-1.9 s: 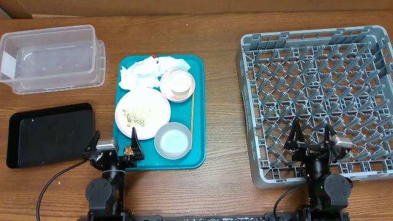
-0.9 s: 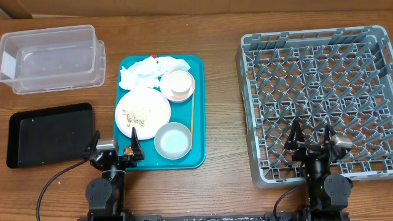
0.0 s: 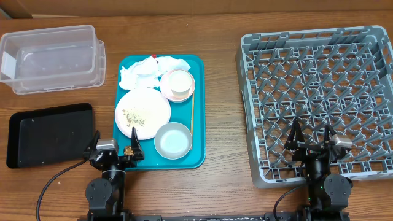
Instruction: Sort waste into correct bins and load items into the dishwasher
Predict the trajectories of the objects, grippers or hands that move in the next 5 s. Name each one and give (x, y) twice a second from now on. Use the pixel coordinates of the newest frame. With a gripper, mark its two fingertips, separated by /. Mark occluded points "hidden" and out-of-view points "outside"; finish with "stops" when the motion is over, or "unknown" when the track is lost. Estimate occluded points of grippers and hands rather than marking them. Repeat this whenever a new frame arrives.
brown food piece: (133, 153) hidden hidden (133, 153) (133, 153) (133, 153) (133, 153) (132, 154) (127, 145) (104, 123) hidden
robot's left gripper: (100, 132)/(133, 129) (127, 131)/(150, 132) (139, 138)/(156, 135) (131, 125)/(156, 112) (116, 154)/(142, 135) (124, 161)/(144, 146) (129, 163)/(145, 151) (129, 157)/(139, 150) (132, 159)/(137, 155) (104, 123)/(109, 117) (51, 144)/(57, 127)

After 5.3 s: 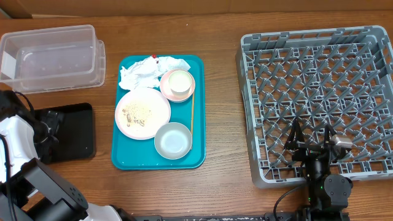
robot's left gripper: (52, 154)/(62, 125) (107, 100)/(112, 96) (157, 107)/(157, 107) (165, 121)/(165, 121) (166, 131)/(166, 131) (161, 116)/(172, 115) (164, 117)/(179, 117) (165, 121)/(174, 121) (171, 120)/(172, 120) (169, 119)/(170, 119) (169, 122)/(169, 122)

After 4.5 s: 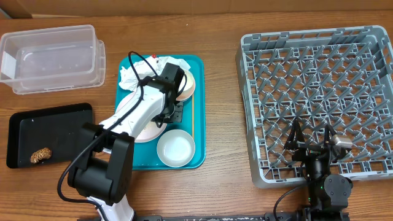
large pink plate: (141, 116) (138, 113) (136, 110) (116, 96) (81, 102) (56, 108) (44, 106) (38, 102) (48, 100) (58, 98) (89, 100)
rice leftovers: (138, 117) (134, 114) (131, 112) (112, 97) (76, 106) (54, 122) (53, 134) (48, 137) stops
robot's left gripper: (169, 119)/(170, 119) (169, 122)/(169, 122) (163, 113)/(164, 113) (151, 100)/(152, 100) (103, 85)/(103, 84) (69, 85)/(69, 85) (39, 88)/(39, 88) (24, 85)/(24, 85) (25, 83)/(25, 83) (30, 84)/(29, 84) (93, 77)/(93, 77)

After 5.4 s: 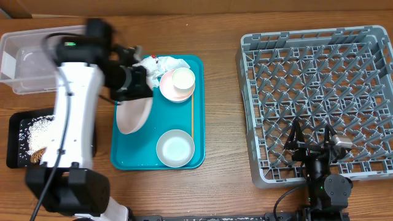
large pink plate: (134, 107) (149, 113) (145, 118) stops
robot's left gripper: (151, 93)/(152, 93) (176, 107)/(176, 107) (168, 113)/(176, 113) (151, 92)/(178, 89) (119, 52)/(148, 38) (138, 72)/(158, 54) (149, 72)/(157, 63) (154, 74)/(154, 74) (137, 65)/(158, 49) (136, 79)/(155, 67) (143, 79)/(149, 75)

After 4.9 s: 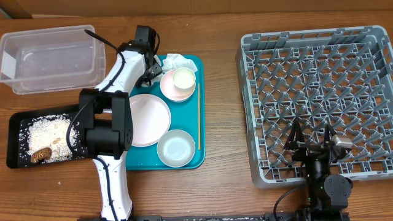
large crumpled white napkin: (143, 71) (140, 61) (102, 28) (75, 28) (68, 60) (66, 67) stops
red wrapper: hidden (139, 62) (139, 62) (139, 62) (139, 62) (139, 62) (139, 62) (139, 62) (138, 63) (132, 51) hidden
robot's left gripper: (140, 80)/(151, 73) (144, 77)/(144, 77) (123, 42)/(123, 42) (53, 31)/(57, 26) (58, 47)/(74, 24) (132, 39)/(154, 21) (143, 68)/(159, 46) (143, 70)/(149, 59) (142, 71)/(146, 65) (142, 62)/(142, 62) (80, 14)/(80, 14)

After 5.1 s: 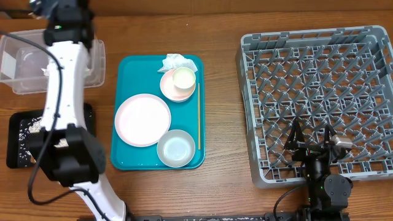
small crumpled white napkin: (178, 63) (178, 63) (178, 63) (179, 63) (179, 64) (177, 65) (165, 61) (112, 37) (76, 32) (74, 52) (74, 52)
white cup: (184, 80) (184, 80) (184, 80) (183, 81) (182, 85) (181, 88) stops
robot's left gripper: (66, 21)/(66, 20) (48, 54)/(64, 28) (129, 32)/(155, 20) (155, 58)/(181, 55) (164, 66)/(188, 65) (161, 67)/(185, 67) (173, 58)/(173, 58) (123, 23)/(123, 23) (45, 52)/(67, 31) (53, 73)/(73, 50) (25, 85)/(50, 56)

